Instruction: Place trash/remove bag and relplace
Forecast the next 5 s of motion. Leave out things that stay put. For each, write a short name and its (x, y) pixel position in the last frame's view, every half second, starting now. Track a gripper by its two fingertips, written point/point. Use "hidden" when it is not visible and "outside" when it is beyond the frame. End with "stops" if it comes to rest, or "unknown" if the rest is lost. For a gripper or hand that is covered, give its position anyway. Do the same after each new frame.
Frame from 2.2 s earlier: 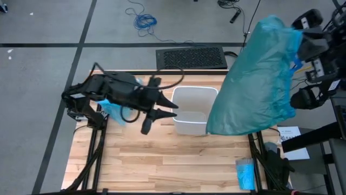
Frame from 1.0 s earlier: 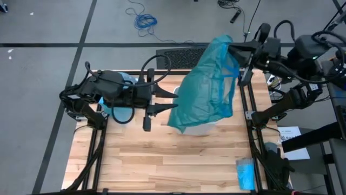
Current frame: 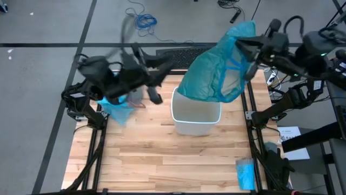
teal trash bag: (216, 69) (215, 76) (216, 82) (216, 89) (213, 95) (210, 100) (209, 100) (208, 100) (207, 100) (208, 98) (209, 97)
robot's left gripper: (174, 56)/(177, 63) (193, 85)/(195, 93) (197, 80)/(199, 88) (197, 78)/(200, 85) (197, 79)/(200, 86) (200, 81)/(203, 88) (204, 86)/(206, 97) (209, 90)/(212, 102) (209, 87)/(212, 95) (211, 92)/(211, 92) (207, 88)/(207, 88)
robot's right gripper: (233, 40)/(233, 40) (228, 57)/(228, 57) (234, 78)/(234, 78) (233, 86)/(233, 86) (232, 93)/(232, 93) (227, 94)/(227, 94) (216, 92)/(216, 92) (211, 93)/(211, 93) (211, 96)/(211, 96) (216, 90)/(216, 89) (242, 71)/(242, 61)

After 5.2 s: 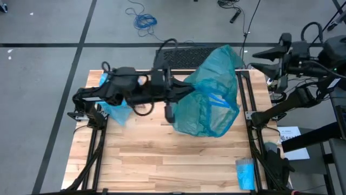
teal trash bag: (210, 96) (208, 99) (206, 105) (202, 113) (195, 115) (192, 115) stops
robot's left gripper: (199, 85)/(199, 85) (200, 81)/(200, 81) (200, 96)/(200, 96) (194, 107)/(194, 107) (179, 104)/(179, 104) (175, 103)/(175, 103) (169, 107)/(169, 107) (169, 106)/(169, 106) (170, 102)/(170, 102) stops
robot's right gripper: (248, 65)/(249, 58) (248, 62)/(249, 61) (248, 56)/(248, 56) (228, 70)/(228, 70) (232, 83)/(232, 83) (214, 98)/(214, 98) (202, 107)/(202, 107) (222, 92)/(222, 92) (220, 103)/(220, 102) (219, 109)/(217, 101) (214, 103)/(214, 102)

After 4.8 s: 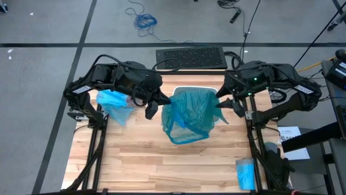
robot's left gripper: (172, 101)/(172, 101) (171, 102)/(171, 102) (174, 103)/(174, 103) (186, 106)/(186, 106) (183, 104)/(184, 106) (183, 104)/(184, 106) (187, 99)/(187, 101) (190, 92)/(190, 95) (191, 91)/(192, 93) (191, 92)/(192, 94) (195, 88)/(196, 90)
robot's right gripper: (215, 107)/(214, 99) (207, 103)/(207, 103) (201, 108)/(201, 108) (201, 108)/(201, 107) (210, 104)/(210, 101) (215, 98)/(215, 96) (213, 92)/(213, 92) (208, 98)/(208, 98) (204, 102)/(204, 102) (213, 98)/(212, 94) (205, 102)/(205, 94)

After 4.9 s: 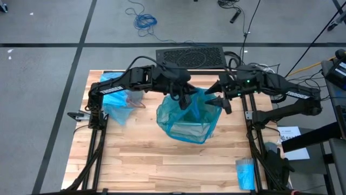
teal trash bag: (189, 115) (191, 114) (192, 112) (194, 111) (194, 111) (195, 112) (194, 113) (197, 113) stops
robot's left gripper: (196, 88)/(196, 90) (197, 86)/(198, 88) (184, 97)/(185, 99) (182, 103)/(183, 105) (172, 100)/(173, 102) (162, 110)/(164, 112) (157, 118)/(159, 119) (173, 111)/(174, 113) (186, 100)/(187, 102) (184, 110)/(185, 111) (170, 98)/(171, 100)
robot's right gripper: (205, 102)/(205, 94) (207, 97)/(207, 95) (208, 96)/(208, 96) (209, 90)/(209, 90) (210, 91)/(210, 91) (211, 91)/(211, 91) (212, 92)/(212, 91) (213, 92)/(213, 92) (213, 93)/(213, 93) (215, 97)/(215, 97) (215, 96)/(215, 96)

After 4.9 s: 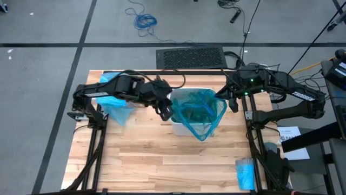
teal trash bag: (199, 112) (198, 111) (197, 109) (197, 109) (197, 109) (196, 108) (196, 104) stops
robot's left gripper: (172, 102)/(173, 104) (175, 94)/(176, 96) (180, 89)/(182, 95) (187, 96)/(188, 103) (179, 102)/(180, 109) (176, 104)/(177, 106) (165, 92)/(165, 93) (165, 85)/(165, 85) (166, 88)/(166, 88) (168, 96)/(168, 96) (167, 87)/(167, 87)
robot's right gripper: (215, 96)/(215, 96) (211, 91)/(211, 91) (208, 90)/(208, 90) (208, 89)/(208, 89) (208, 89)/(208, 89) (209, 90)/(209, 90) (215, 88)/(215, 88) (219, 88)/(219, 88) (217, 91)/(217, 91) (215, 96)/(215, 96) (220, 85)/(220, 85)

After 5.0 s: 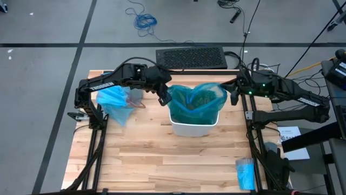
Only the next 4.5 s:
robot's left gripper: (167, 87)/(167, 87) (165, 86)/(165, 86) (167, 79)/(167, 79) (169, 90)/(169, 90) (170, 93)/(170, 93) (169, 93)/(169, 93) (169, 92)/(169, 92) (169, 92)/(169, 92) (169, 92)/(169, 92) (165, 89)/(165, 89)
robot's right gripper: (220, 85)/(220, 85) (219, 90)/(220, 87) (210, 92)/(211, 90) (205, 84)/(205, 84) (206, 91)/(206, 91) (206, 81)/(206, 81) (202, 93)/(202, 93) (190, 87)/(190, 87) (193, 92)/(193, 92) (193, 92)/(193, 92)

